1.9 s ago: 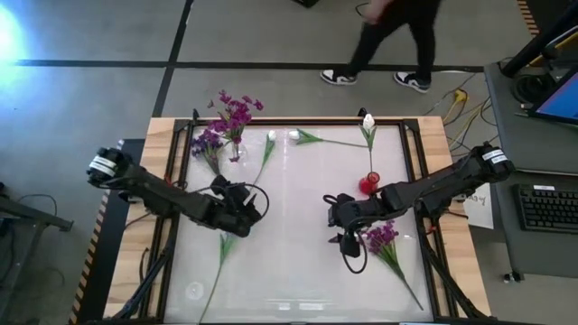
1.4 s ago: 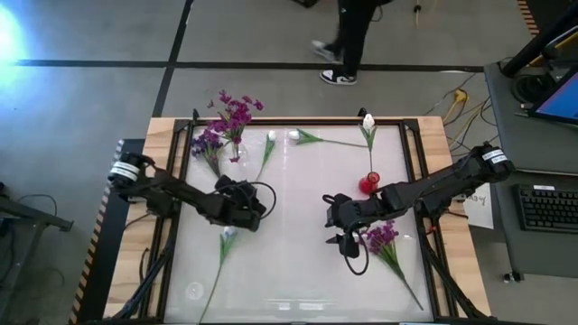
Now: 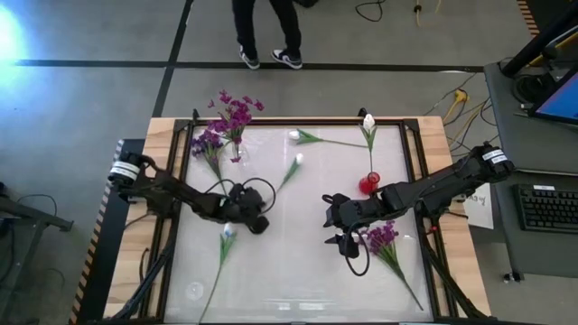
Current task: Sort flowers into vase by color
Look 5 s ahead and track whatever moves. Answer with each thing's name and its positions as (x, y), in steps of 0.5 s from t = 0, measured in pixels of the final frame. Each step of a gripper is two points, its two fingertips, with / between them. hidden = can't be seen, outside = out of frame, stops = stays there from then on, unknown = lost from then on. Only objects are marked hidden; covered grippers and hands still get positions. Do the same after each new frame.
white tulip: (283, 182) (285, 192) (285, 193) (285, 193) (290, 194) (291, 192) (291, 193) (297, 197) (304, 201) (316, 199) (344, 179)
robot's left gripper: (265, 205)/(265, 205) (263, 218)/(264, 219) (271, 205)/(276, 215) (281, 197)/(286, 207) (282, 201)/(282, 201) (283, 197)/(283, 197) (280, 198)/(280, 198) (289, 211)/(289, 211) (298, 213)/(298, 213) (297, 208)/(298, 217) (295, 207)/(297, 218)
robot's right gripper: (325, 242)/(324, 228) (325, 242)/(324, 228) (325, 242)/(323, 228) (325, 242)/(323, 228) (324, 242)/(322, 228) (328, 251)/(325, 237) (313, 247)/(311, 231) (294, 219)/(296, 202) (293, 213)/(294, 203) (297, 207)/(297, 207) (331, 186)/(331, 186)

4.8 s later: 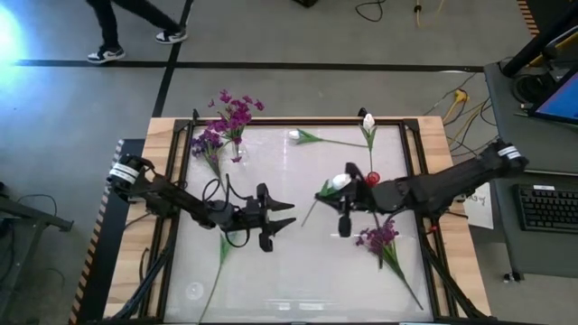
white tulip: (326, 192) (372, 158) (388, 151) (404, 144) (400, 147) (391, 153) (387, 157) (391, 160) (394, 166) (394, 172) (392, 173)
robot's left gripper: (295, 207)/(296, 219) (295, 205)/(297, 216) (295, 202)/(297, 212) (295, 201)/(298, 211) (295, 201)/(298, 211) (295, 201)/(298, 211) (295, 202)/(298, 212) (295, 204)/(298, 214) (284, 207)/(288, 216) (254, 217)/(260, 226) (251, 222)/(256, 230)
robot's right gripper: (315, 195)/(315, 195) (364, 158)/(364, 158) (387, 148)/(387, 148) (390, 146)/(390, 146) (386, 149)/(387, 149) (381, 153)/(384, 150) (379, 156)/(387, 148) (382, 165)/(392, 155) (386, 173)/(395, 164) (387, 185)/(395, 175) (387, 184)/(395, 175)

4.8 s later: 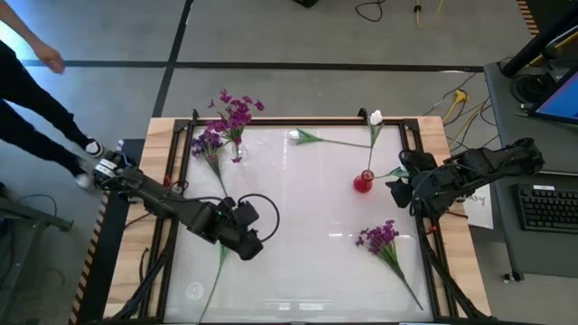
white tulip: (394, 173) (390, 172) (393, 177) (396, 182) (398, 187) stops
white tulip: (220, 265) (220, 265) (220, 265) (220, 265) (220, 265) (220, 265) (220, 265) (220, 263) (225, 260) (233, 256) (241, 253)
robot's left gripper: (251, 222)/(256, 230) (251, 221)/(257, 230) (251, 221)/(256, 230) (250, 222)/(256, 231) (244, 230)/(250, 239) (220, 246)/(227, 252) (217, 251)/(227, 259) (217, 254)/(228, 262) (219, 255)/(224, 260) (222, 257)/(222, 257) (228, 255)/(228, 255)
robot's right gripper: (387, 184)/(395, 175) (387, 182)/(396, 172) (391, 180)/(400, 171) (396, 180)/(405, 170) (395, 168)/(403, 158) (386, 172)/(395, 161) stops

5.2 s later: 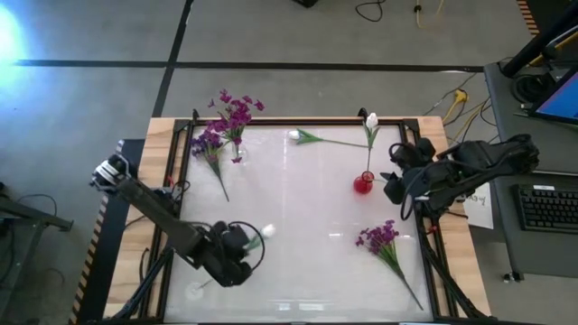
white tulip: (244, 251) (273, 226) (302, 202) (319, 184) (318, 180) (322, 179) (350, 162) (387, 139) (400, 138) (394, 140) (389, 142)
robot's left gripper: (246, 252)/(246, 252) (292, 226)/(292, 226) (320, 199)/(320, 199) (323, 190)/(323, 190) (323, 187)/(323, 187) (322, 186)/(323, 188) (321, 182)/(324, 194) stops
robot's right gripper: (382, 174)/(391, 161) (371, 176)/(379, 162) (344, 191)/(347, 174) (327, 200)/(329, 182) (318, 198)/(320, 185) (318, 189)/(318, 189) (344, 168)/(344, 167) (382, 147)/(382, 147) (382, 151)/(382, 151) (376, 154)/(376, 154) (374, 155)/(375, 155)

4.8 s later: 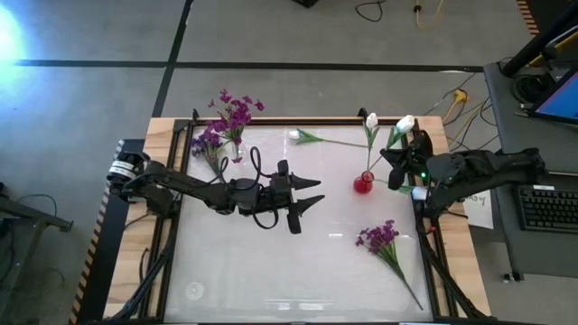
white tulip: (393, 141) (384, 144) (377, 146) (377, 147) (349, 162) (346, 164) stops
robot's left gripper: (321, 183)/(324, 195) (321, 183)/(324, 195) (321, 183)/(324, 195) (321, 183)/(324, 195) (321, 183)/(324, 195) (312, 189)/(314, 201) (274, 195)/(279, 205) (245, 197)/(252, 204) (233, 197)/(241, 203) (218, 189)/(227, 191) (213, 180)/(224, 181)
robot's right gripper: (375, 154)/(375, 154) (371, 157)/(371, 156) (370, 157)/(371, 157) (371, 158)/(371, 157) (368, 161)/(375, 154) (369, 157)/(379, 146) (370, 155)/(377, 143) (360, 165)/(365, 152) (382, 166)/(390, 154) (377, 169)/(385, 157) (374, 171)/(381, 158)

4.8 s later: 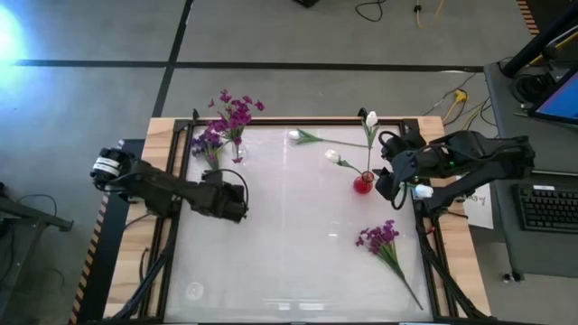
violet flower bunch: (210, 158) (210, 158) (210, 158) (210, 157) (213, 158) (220, 173) (248, 198) (295, 223) (317, 251) (296, 233) (303, 226)
robot's left gripper: (214, 184)/(224, 185) (212, 175)/(224, 176) (211, 175)/(222, 175) (212, 176)/(218, 175) (212, 176)/(213, 176) (209, 194)/(209, 194) (223, 220)/(223, 220) (262, 231)/(262, 231) (289, 243)/(289, 243) (283, 224)/(283, 224) (293, 218)/(293, 218)
robot's right gripper: (374, 171)/(382, 158) (374, 171)/(381, 158) (374, 171)/(381, 158) (374, 171)/(381, 158) (374, 171)/(381, 158) (374, 171)/(381, 158) (374, 171)/(381, 158) (364, 171)/(369, 157) (357, 186)/(358, 168) (332, 210)/(331, 192) (299, 224)/(299, 205)

